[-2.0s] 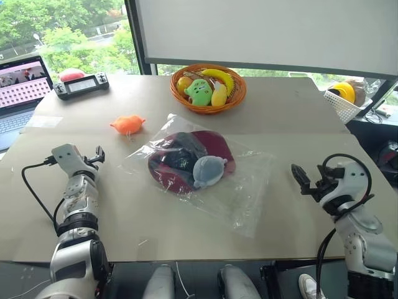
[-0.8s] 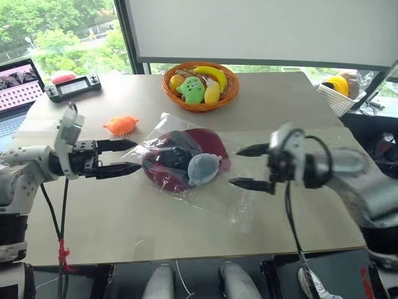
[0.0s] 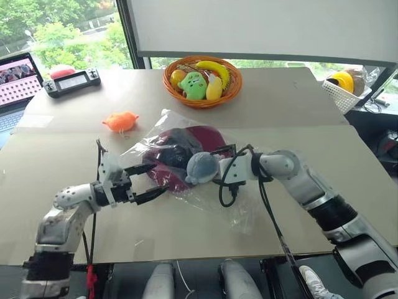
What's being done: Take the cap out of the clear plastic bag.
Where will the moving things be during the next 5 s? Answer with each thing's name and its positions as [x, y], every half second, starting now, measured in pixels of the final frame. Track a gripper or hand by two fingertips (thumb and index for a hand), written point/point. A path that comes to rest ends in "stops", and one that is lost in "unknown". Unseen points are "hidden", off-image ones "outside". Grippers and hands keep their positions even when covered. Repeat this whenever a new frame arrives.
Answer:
red and black cap: [185, 158] [185, 158] [183, 155] [185, 156] [185, 156] [180, 157] [180, 157] [182, 157] [185, 156] [189, 156] [195, 154]
clear plastic bag: [197, 169] [197, 169] [193, 166] [195, 168] [196, 169] [192, 169] [192, 169] [194, 169] [197, 169] [200, 168] [205, 165]
blue-grey plush turtle: [203, 168] [201, 166] [198, 167] [200, 165] [284, 143] [324, 141] [324, 143] [326, 144] [333, 146] [336, 149] [339, 154]
orange plush toy: [120, 121] [123, 123] [123, 125] [124, 124] [122, 123] [115, 125] [115, 125] [117, 125] [121, 124] [126, 123] [132, 124]
left gripper: [157, 164]/[169, 187] [159, 167]/[172, 190] [157, 165]/[172, 187] [158, 167]/[172, 189] [160, 169]/[173, 192] [160, 171]/[172, 193] [159, 173]/[172, 195] [161, 173]/[173, 197] [167, 174]/[175, 204] [171, 172]/[178, 200] [177, 159]/[184, 178]
right gripper: [208, 179]/[210, 153] [200, 176]/[200, 151] [200, 176]/[200, 157] [202, 174]/[203, 160] [277, 152]/[282, 141] [308, 147]/[318, 136] [300, 149]/[318, 135] [281, 155]/[301, 139] [237, 176]/[249, 150] [226, 201]/[241, 175] [236, 210]/[253, 184]
human hand: outside outside outside outside outside [11, 92]/[25, 67] [2, 125]/[11, 91] outside outside outside outside

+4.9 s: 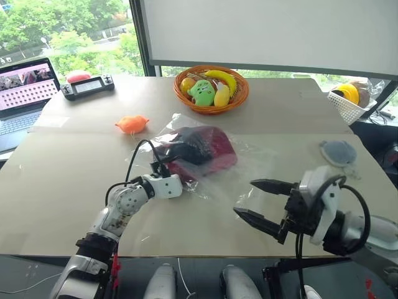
red and black cap: [195, 154] [195, 153] [184, 153] [163, 143] [160, 140] [160, 140] [160, 140] [160, 140] [160, 140] [158, 139] [155, 135]
clear plastic bag: [205, 166] [205, 164] [193, 164] [172, 154] [169, 154] [169, 154] [170, 154] [169, 154] [169, 154] [167, 153] [161, 150]
orange plush toy: [132, 124] [131, 125] [125, 126] [131, 117] [126, 115] [127, 114] [126, 115] [126, 115] [125, 115] [124, 114] [121, 111]
left gripper: [178, 158]/[184, 181] [176, 164]/[184, 167] [163, 167]/[169, 169] [146, 159]/[149, 161] [139, 145]/[144, 148] [146, 162]/[150, 183] [178, 178]/[177, 199] [191, 182]/[186, 209] [192, 183]/[186, 211] [188, 187]/[181, 204] [170, 186]/[167, 193]
right gripper: [233, 209]/[250, 183] [248, 216]/[266, 192] [246, 213]/[265, 190] [243, 214]/[261, 191] [244, 211]/[262, 189] [243, 208]/[261, 186] [246, 204]/[265, 183] [248, 203]/[268, 182] [249, 202]/[270, 182] [249, 202]/[269, 181] [246, 202]/[266, 181]

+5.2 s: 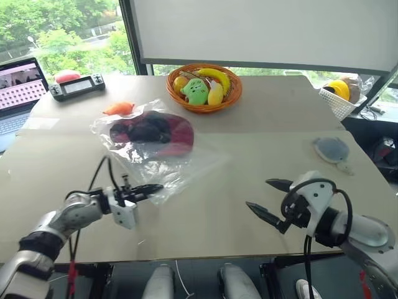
red and black cap: [153, 134] [153, 133] [143, 137] [140, 136] [145, 133] [141, 133] [143, 133] [143, 133] [144, 131] [143, 128] [143, 127]
clear plastic bag: [159, 149] [153, 146] [141, 149] [139, 148] [145, 145] [143, 143] [145, 143] [145, 141] [145, 135] [144, 131] [145, 130]
blue-grey plush turtle: [332, 151] [337, 153] [326, 147] [325, 146] [332, 151] stops
orange plush toy: [119, 110] [127, 102] [120, 109] [116, 108] [121, 102] [116, 101] stops
left gripper: [164, 186]/[162, 188] [121, 172]/[119, 178] [102, 173]/[107, 182] [85, 174]/[104, 197] [57, 147]/[87, 164] [140, 163]/[156, 189] [142, 167]/[153, 189] [148, 174]/[149, 178] [149, 153]/[149, 156] [151, 125]/[151, 128] [156, 117]/[156, 121]
right gripper: [246, 202]/[265, 181] [234, 191]/[251, 169] [228, 191]/[243, 168] [226, 191]/[241, 168] [226, 191]/[241, 169] [225, 190]/[239, 168] [226, 190]/[241, 168] [227, 190]/[242, 169] [226, 188]/[241, 167] [194, 184]/[208, 159] [168, 167]/[183, 145]

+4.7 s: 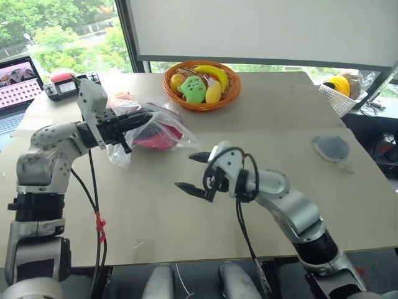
red and black cap: [144, 127] [143, 127] [140, 127] [140, 126] [141, 126] [143, 126] [143, 128] [143, 130] [139, 133] [133, 135] [132, 135]
clear plastic bag: [146, 130] [144, 130] [141, 131] [141, 130] [142, 130] [144, 131] [143, 134] [143, 137] [140, 140] [137, 143] [134, 140]
blue-grey plush turtle: [332, 149] [330, 148] [326, 146] stops
orange plush toy: [119, 99] [117, 99] [112, 99] [110, 99] stops
left gripper: [152, 113]/[152, 116] [159, 120]/[159, 123] [162, 119]/[162, 122] [163, 117]/[163, 120] [165, 119]/[164, 122] [166, 125]/[166, 128] [170, 137]/[170, 140] [175, 145]/[175, 148] [188, 146]/[188, 149] [201, 148]/[201, 151] [184, 154]/[185, 157]
right gripper: [175, 184]/[188, 157] [163, 156]/[179, 137] [165, 175]/[181, 159] [179, 171]/[196, 156] [170, 152]/[190, 143] [166, 137]/[187, 132] [161, 148]/[181, 144] [162, 154]/[180, 150] [170, 152]/[187, 148] [171, 154]/[187, 148] [168, 152]/[185, 147]

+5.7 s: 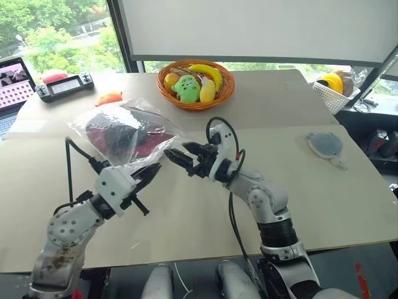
red and black cap: [131, 135] [130, 134] [131, 134] [130, 129] [129, 126] [129, 127] [132, 130] stops
clear plastic bag: [131, 136] [131, 136] [133, 136] [134, 130] [131, 127] [132, 128] [134, 130] [135, 130] [138, 132] stops
left gripper: [160, 163]/[162, 166] [156, 153]/[168, 165] [152, 145]/[173, 164] [136, 127]/[164, 151] [121, 133]/[146, 143] [134, 137]/[140, 140] [143, 142]/[147, 145] [150, 148]/[154, 151] [152, 149]/[157, 152] stops
right gripper: [164, 151]/[182, 145] [164, 151]/[182, 145] [165, 151]/[182, 145] [163, 152]/[182, 146] [164, 153]/[182, 148] [165, 154]/[183, 149] [163, 149]/[181, 143] [163, 136]/[178, 129] [156, 157]/[171, 141] [154, 158]/[170, 140] [148, 163]/[164, 142]

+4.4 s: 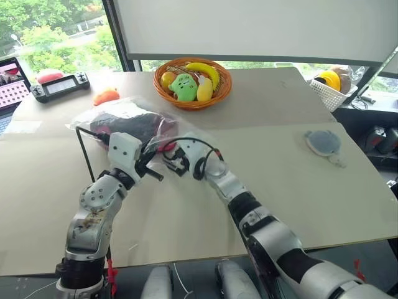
red and black cap: [134, 130] [134, 131] [136, 132] [138, 133] [138, 135] [135, 141] [159, 140] [181, 150] [197, 161] [199, 166] [227, 95]
clear plastic bag: [139, 132] [139, 133] [140, 132] [141, 131] [140, 131] [137, 132] [150, 134] [159, 134] [161, 134] [160, 133] [170, 139]
orange plush toy: [106, 97] [106, 97] [108, 98] [111, 100] [110, 100] [110, 100] [116, 99] stops
left gripper: [153, 148]/[157, 151] [154, 146]/[159, 149] [155, 151]/[160, 154] [157, 155]/[161, 158] [158, 158]/[162, 162] [159, 160]/[163, 163] [160, 163]/[165, 166] [162, 164]/[166, 167] [165, 161]/[169, 165] [163, 163]/[167, 166] [167, 177]/[167, 182]
right gripper: [156, 156]/[171, 140] [148, 164]/[165, 141] [146, 162]/[159, 145] [144, 160]/[152, 150] [145, 159]/[150, 153] [156, 161]/[160, 157] [180, 160]/[183, 157] [202, 172]/[204, 168] [224, 180]/[226, 176] [251, 176]/[253, 170] [275, 110]/[278, 105]

